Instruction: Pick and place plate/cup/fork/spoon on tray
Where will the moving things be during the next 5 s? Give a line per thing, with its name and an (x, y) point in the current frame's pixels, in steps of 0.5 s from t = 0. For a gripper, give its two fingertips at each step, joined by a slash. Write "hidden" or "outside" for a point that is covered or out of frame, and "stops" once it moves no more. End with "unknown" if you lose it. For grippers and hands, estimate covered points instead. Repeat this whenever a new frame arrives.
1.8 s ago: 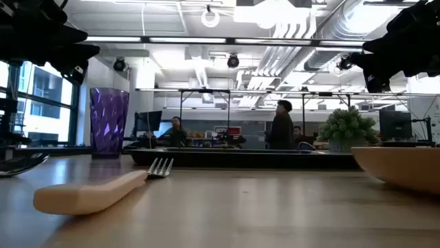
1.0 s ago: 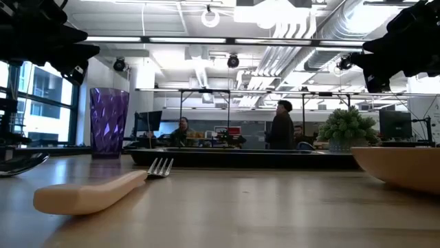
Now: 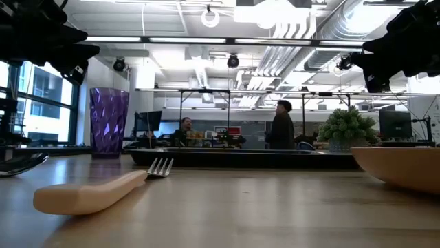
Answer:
robot's left gripper: (98, 49)/(87, 38) (98, 49)/(88, 38) (100, 50)/(90, 39) (108, 54)/(101, 43) (111, 42)/(106, 29) (111, 25)/(106, 11) (109, 18)/(105, 3) outside outside outside outside
robot's right gripper: (364, 48)/(353, 60) (364, 48)/(353, 60) (364, 48)/(353, 60) (364, 48)/(353, 60) (364, 47)/(353, 59) (364, 47)/(353, 59) (354, 45)/(347, 60) (349, 30)/(343, 45) outside/(351, 11) outside outside

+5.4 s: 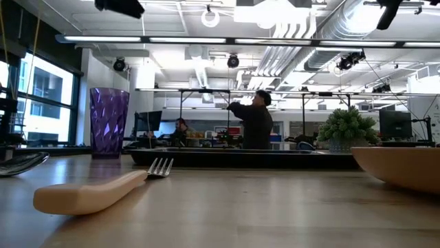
purple faceted plastic cup: (109, 122) (109, 122) (109, 122) (109, 122) (109, 122) (109, 122) (116, 112) (126, 100) (146, 80) (192, 43) (219, 50)
robot's left gripper: (142, 19)/(145, 15) (129, 60)/(134, 57) (130, 78)/(137, 74) (120, 89)/(128, 87) (110, 95)/(117, 94) (109, 97)/(115, 97) (113, 100)/(114, 100) (116, 96)/(116, 96) (149, 57)/(149, 57) (189, 19)/(189, 19) (217, 28)/(218, 28)
robot's right gripper: outside outside outside outside outside outside outside outside outside outside outside/(345, 6)

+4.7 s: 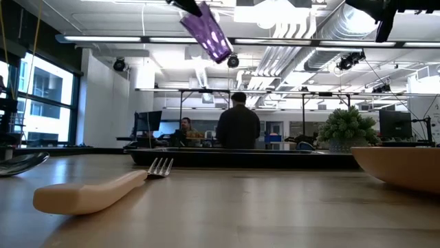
purple faceted plastic cup: (207, 32) (228, 61) (230, 78) (233, 90) (226, 109) (222, 120) stops
robot's left gripper: (202, 16)/(202, 16) (221, 46)/(222, 46) (221, 74)/(220, 74) (219, 70)/(219, 71) (207, 91)/(207, 91) (210, 101)/(210, 101) (210, 102)/(209, 102) (212, 102)/(207, 102) (213, 100)/(206, 100) (218, 87)/(211, 88) (209, 67)/(204, 67)
robot's right gripper: outside/(346, 0) outside/(345, 9) (332, 14)/(333, 27) (320, 15)/(326, 26) (316, 36)/(325, 43) (315, 40)/(324, 48) (315, 42)/(324, 49) (315, 43)/(324, 50) (315, 43)/(324, 50) (314, 41)/(322, 49) (294, 19)/(300, 27)

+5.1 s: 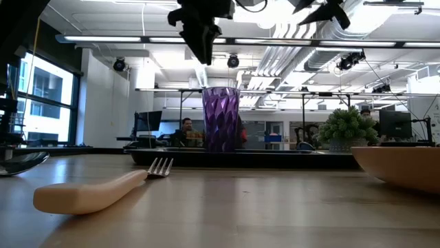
purple faceted plastic cup: (221, 120) (221, 120) (221, 120) (221, 120) (221, 120) (221, 120) (221, 120) (225, 118) (232, 109) (248, 82) (270, 65)
robot's left gripper: (208, 65)/(203, 64) (193, 39)/(192, 37) (174, 13)/(174, 10) (163, 18)/(164, 14) (157, 48)/(159, 45) (155, 55)/(157, 52) stops
robot's right gripper: (291, 14)/(297, 23) outside/(277, 7) (253, 6)/(259, 17) (237, 44)/(245, 52) (232, 63)/(241, 71) (232, 85)/(241, 91) (232, 98)/(241, 102) (237, 103)/(238, 104) (242, 95)/(243, 96) (259, 67)/(259, 67) (286, 45)/(286, 45)

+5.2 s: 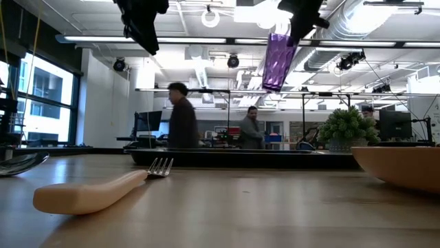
purple faceted plastic cup: (279, 62) (285, 81) (290, 102) (295, 121) (293, 126) stops
robot's left gripper: (155, 55)/(158, 51) (155, 55)/(158, 51) (155, 55)/(158, 51) (155, 55)/(158, 51) (155, 55)/(158, 51) (155, 55)/(158, 51) (155, 55)/(158, 51) (155, 55)/(158, 51) (155, 55)/(158, 51) (151, 56)/(154, 53) (137, 59)/(140, 55)
robot's right gripper: (290, 46)/(290, 46) (293, 66)/(293, 66) (300, 88)/(300, 88) (304, 107)/(304, 107) (301, 112)/(301, 112) (300, 112)/(301, 112) (295, 107)/(300, 108) (294, 91)/(300, 93) (290, 68)/(296, 69) (292, 56)/(298, 57) (286, 35)/(294, 37)

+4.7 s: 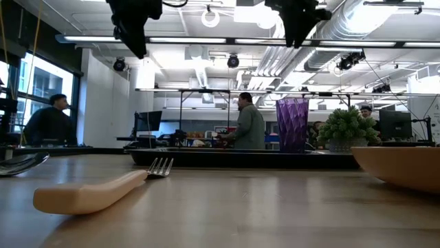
robot's left gripper: (142, 59)/(145, 56) (123, 58)/(126, 52) (117, 50)/(122, 44) (107, 40)/(115, 33) (89, 23)/(101, 15) (56, 29)/(74, 23) (18, 50)/(44, 47) outside outside outside outside
robot's right gripper: (289, 47)/(296, 49) (286, 25)/(295, 28) (291, 12)/(298, 17) (293, 14)/(298, 19) (292, 21)/(296, 26) (291, 24)/(295, 28) (290, 24)/(294, 28) (290, 24)/(294, 28) (289, 23)/(293, 28) stops

